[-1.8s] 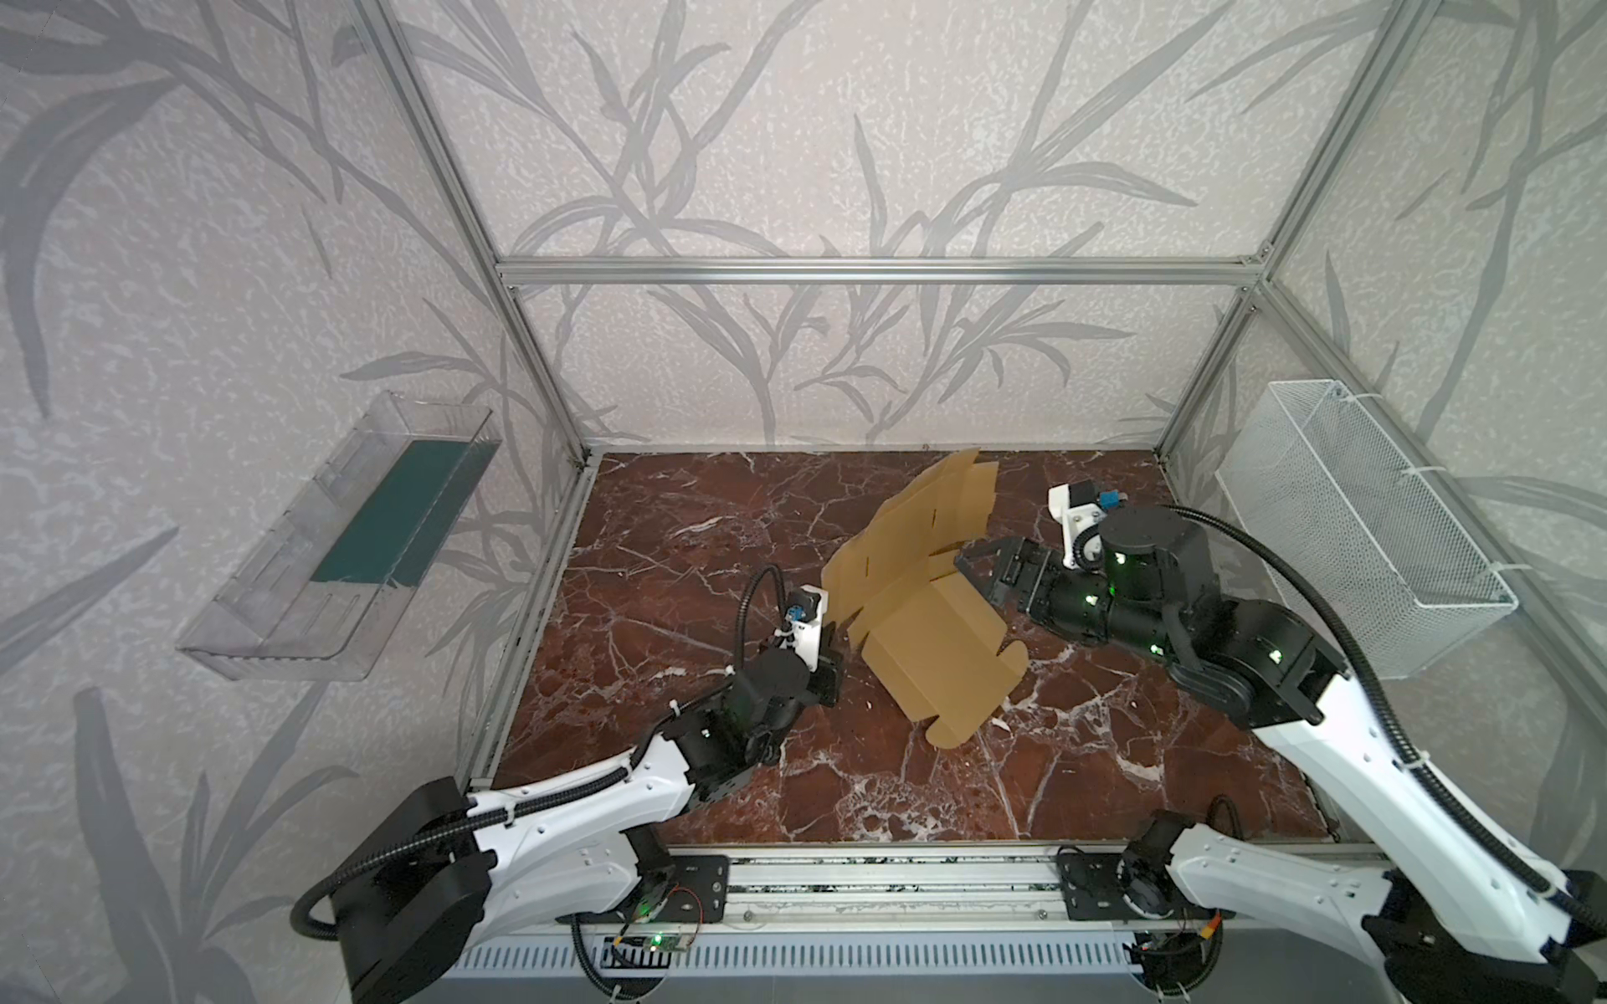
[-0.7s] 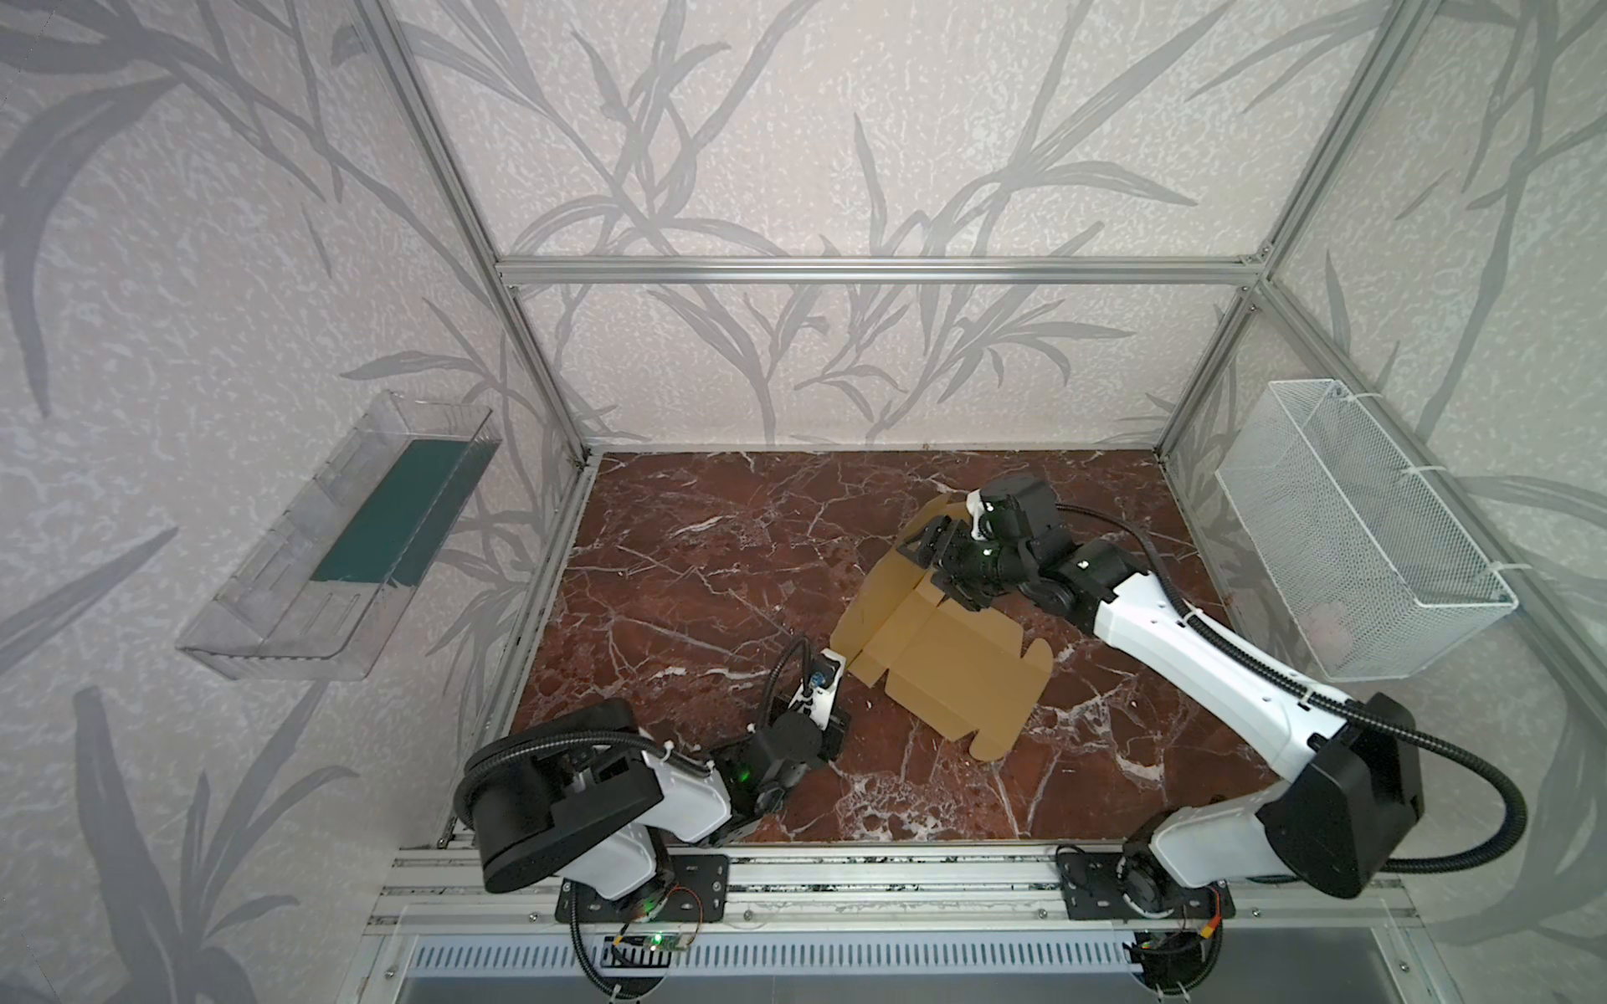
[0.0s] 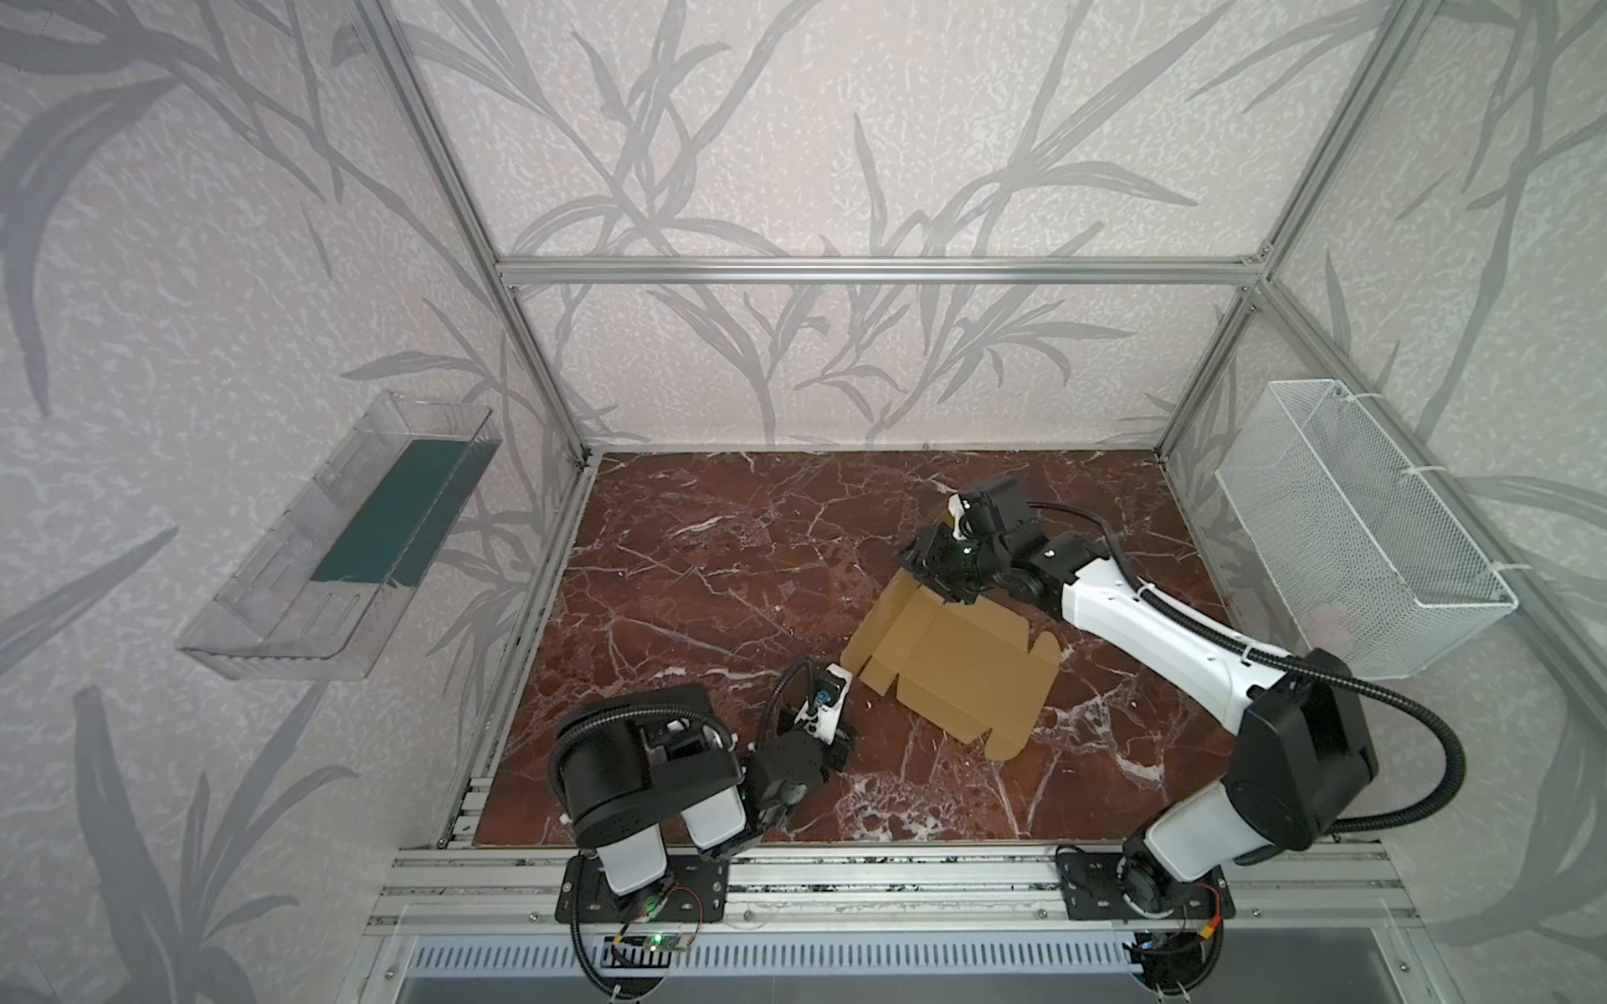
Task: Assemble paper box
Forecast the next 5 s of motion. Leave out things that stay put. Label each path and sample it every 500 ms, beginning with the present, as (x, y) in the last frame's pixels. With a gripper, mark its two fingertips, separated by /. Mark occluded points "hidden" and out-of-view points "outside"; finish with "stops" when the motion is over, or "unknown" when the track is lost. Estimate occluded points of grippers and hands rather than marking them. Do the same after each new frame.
brown cardboard box blank: (949, 648) (951, 644) (952, 641) (956, 636) (962, 634) (965, 636) (969, 638) (972, 640) (974, 643) stops
robot's left gripper: (849, 688)/(849, 688) (848, 691)/(848, 691) (849, 691)/(849, 691) (838, 682)/(864, 695) (838, 650)/(888, 670) (851, 644)/(904, 643) (870, 677)/(916, 655) (898, 638)/(935, 615) (889, 640)/(920, 615) (907, 644)/(934, 621) (915, 637)/(932, 622)
robot's right gripper: (894, 556)/(913, 572) (904, 573)/(917, 583) (907, 572)/(914, 578) (908, 572)/(909, 573) (912, 575)/(912, 575) (917, 578)/(917, 578) (926, 579)/(926, 579) (924, 583)/(924, 583) (927, 588)/(927, 588) stops

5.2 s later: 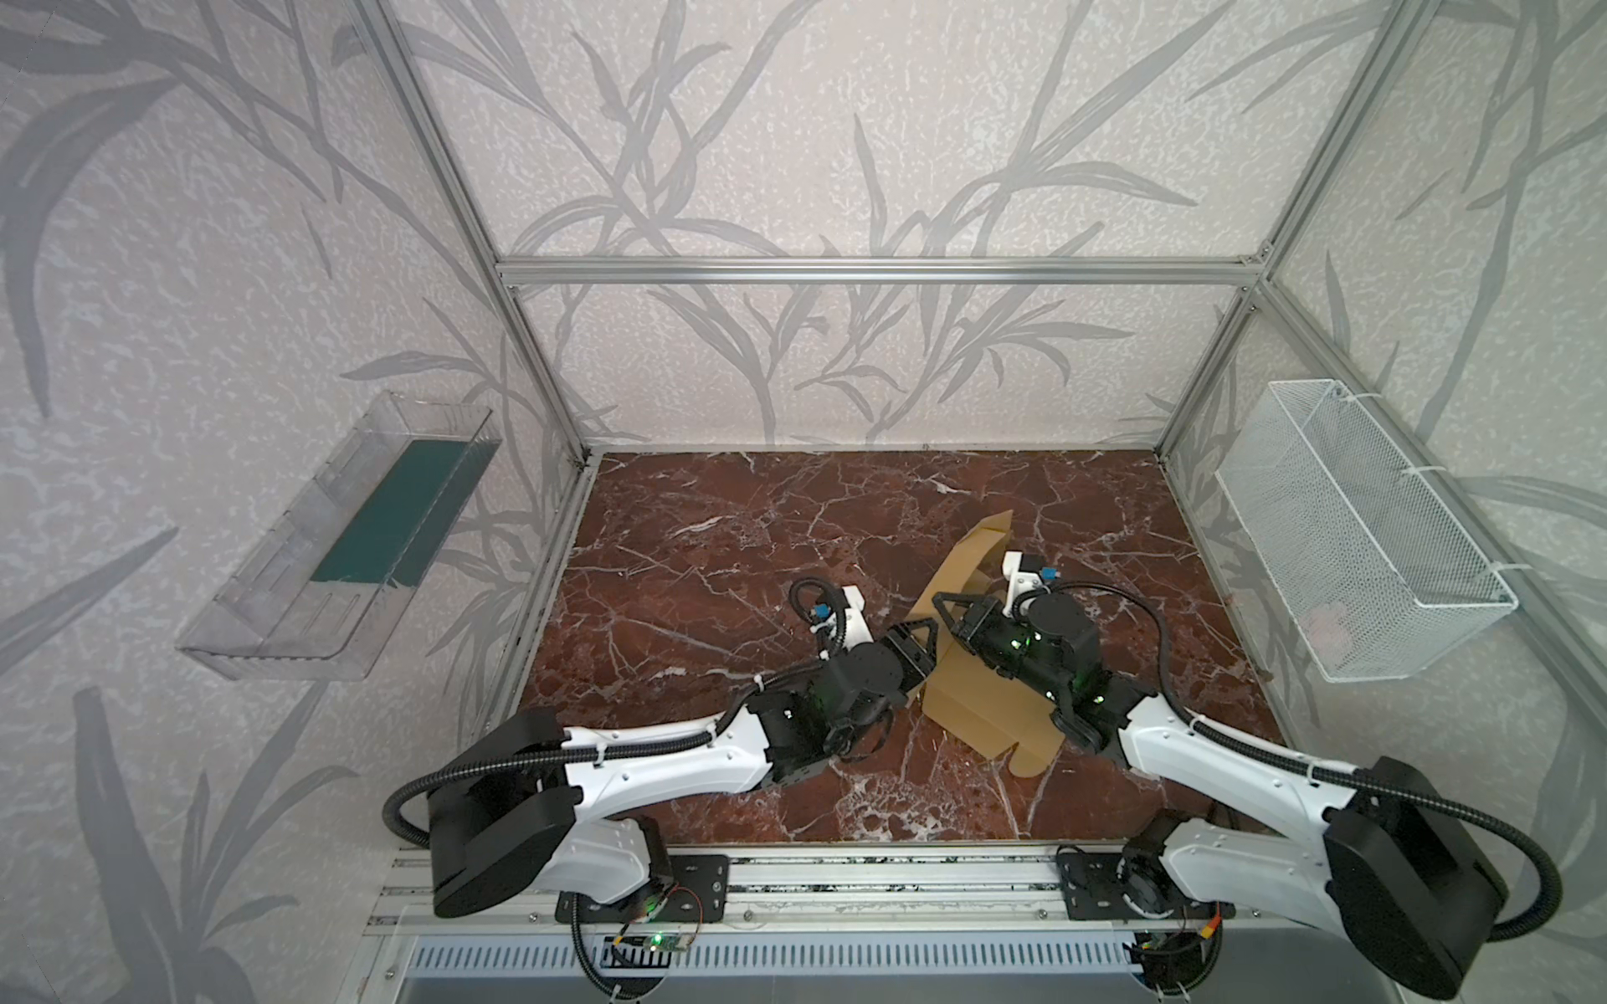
robot's left gripper: (915, 636)/(932, 621) (915, 640)/(936, 623) (929, 639)/(945, 625) (874, 619)/(907, 607) (804, 668)/(853, 678) (834, 691)/(877, 718) (855, 685)/(891, 719) (867, 675)/(900, 711) (885, 665)/(915, 698) (900, 672)/(921, 696) (908, 680)/(926, 700)

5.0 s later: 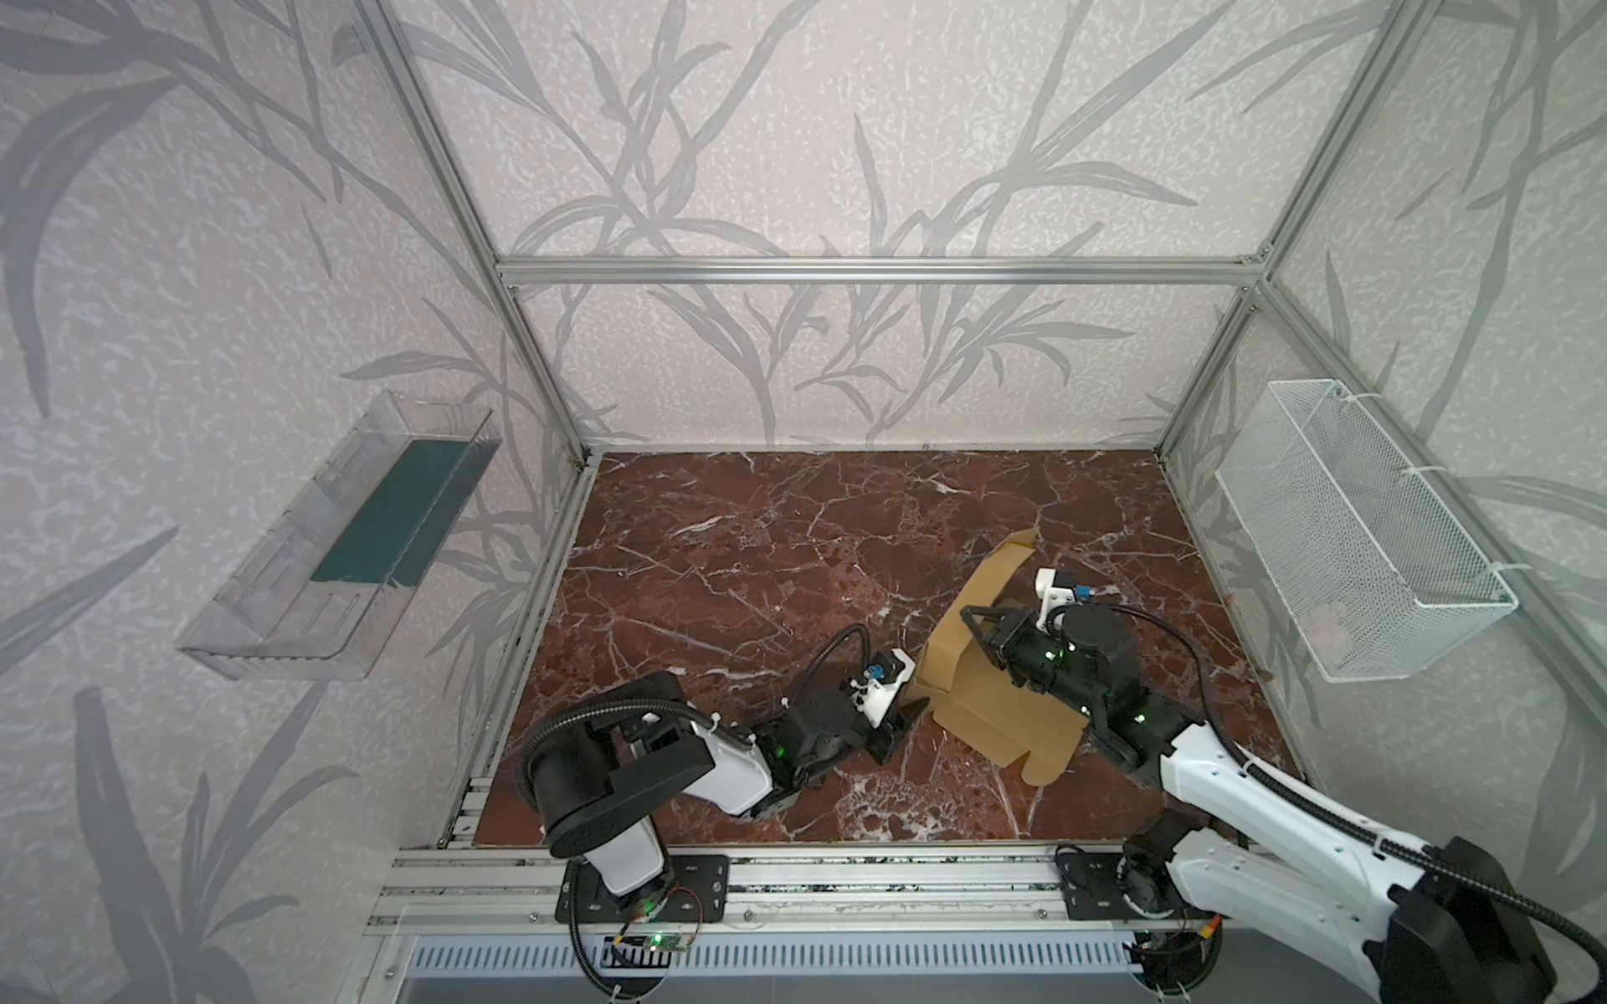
robot's left gripper: (908, 680)/(926, 700) (919, 681)/(938, 701) (920, 673)/(941, 693) (918, 669)/(942, 687) (917, 665)/(943, 679) (919, 667)/(944, 678) (909, 669)/(939, 681) (900, 668)/(929, 679) (900, 663)/(927, 674) (889, 657)/(927, 670) (880, 653)/(917, 666)

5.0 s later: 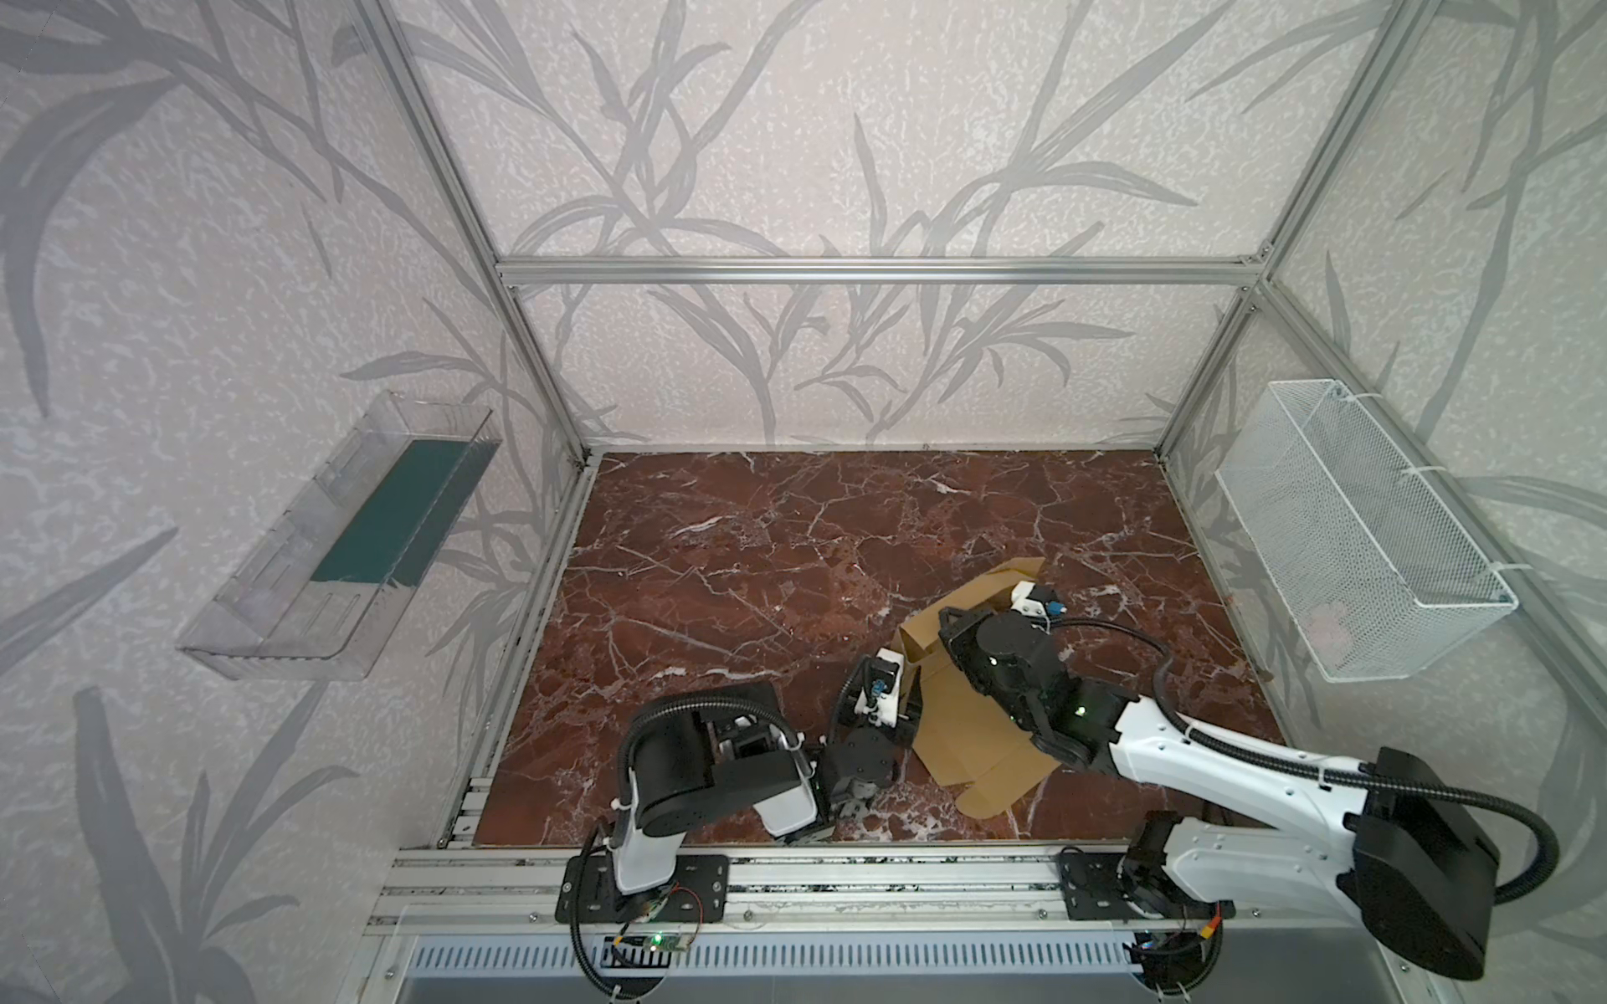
robot's left gripper: (880, 653)/(917, 666) (881, 647)/(917, 660) (888, 645)/(917, 656) (887, 646)/(912, 655) (859, 648)/(908, 666) (844, 659)/(898, 684) (852, 657)/(907, 684) (850, 648)/(893, 667) (869, 640)/(905, 657) stops
robot's right gripper: (942, 613)/(942, 613) (935, 608)/(935, 608) (935, 608)/(935, 608) (938, 612)/(938, 612) (929, 605)/(929, 605) (926, 600)/(926, 600) stops

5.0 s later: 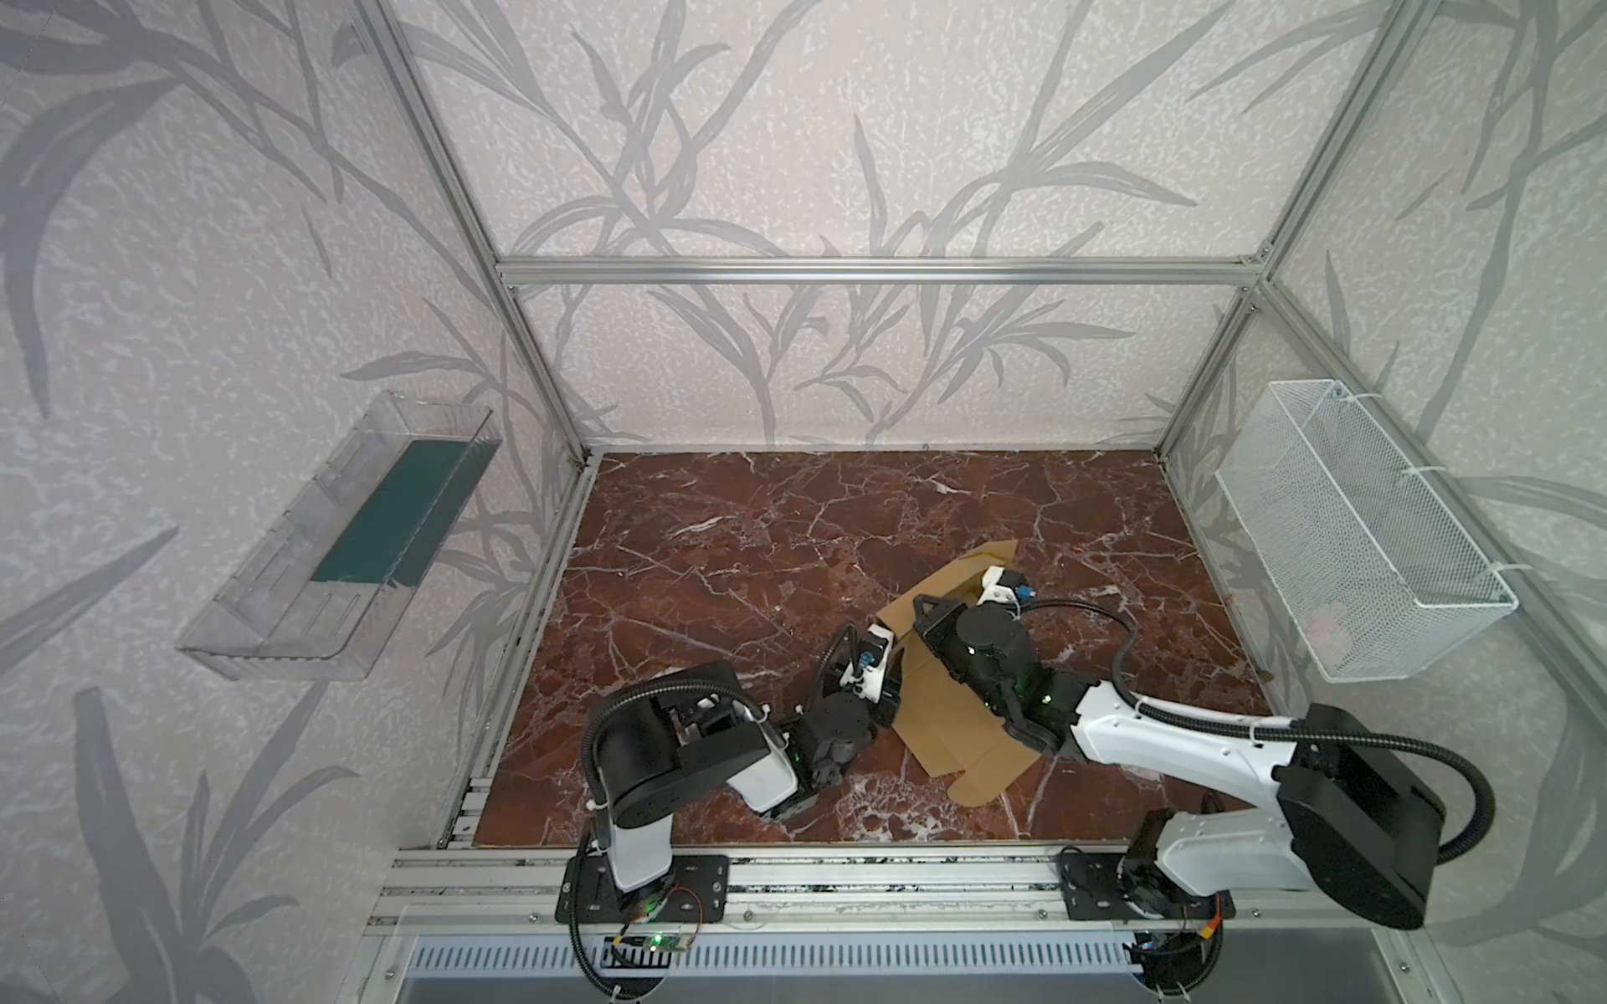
brown cardboard box blank: (962, 673) (957, 683) (952, 688) (952, 688) (952, 689) (953, 700) (945, 721) (926, 737) (907, 753) (892, 766) (894, 766)
robot's left gripper: (874, 636)/(900, 648) (875, 626)/(905, 639) (872, 625)/(898, 635) (868, 652)/(902, 666) (867, 654)/(892, 664) (869, 652)/(887, 658) (865, 647)/(877, 651) (876, 648)/(876, 648) (863, 656)/(863, 656) (850, 663)/(850, 663) (846, 665)/(847, 665)
robot's right gripper: (915, 602)/(915, 602) (908, 610)/(908, 610) (904, 615)/(904, 615) (907, 617)/(907, 617) (908, 618)/(908, 618) (908, 618)/(908, 618) (902, 623)/(907, 629) (889, 646)/(908, 661) (928, 658)/(953, 670) (935, 683)/(965, 679) (951, 684)/(980, 682)

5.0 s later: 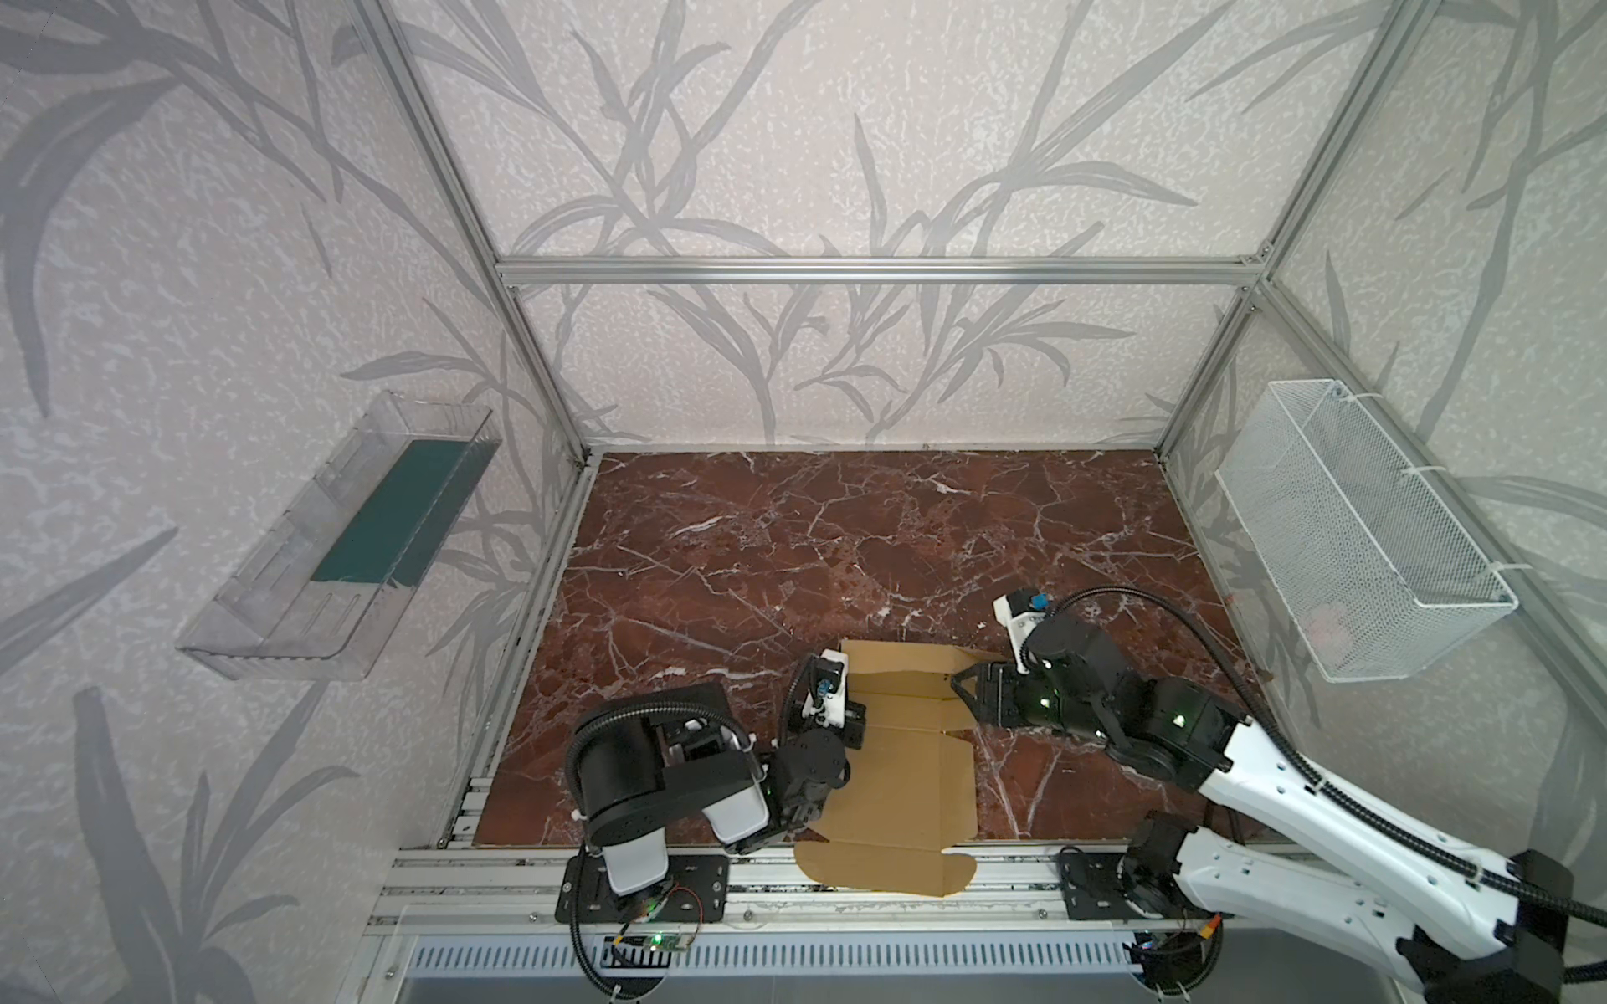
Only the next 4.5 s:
robot's left gripper: (846, 665)/(847, 665) (846, 665)/(846, 665) (847, 666)/(847, 666) (846, 666)/(846, 666) (840, 669)/(840, 670) (825, 659)/(825, 659) stops
robot's right gripper: (951, 684)/(980, 682) (942, 675)/(967, 676) (930, 662)/(949, 665) (931, 664)/(942, 667) (943, 664)/(956, 668) (963, 714)/(979, 715) (956, 724)/(972, 724) (943, 712)/(960, 712) (924, 720)/(941, 718) (911, 721)/(928, 718)

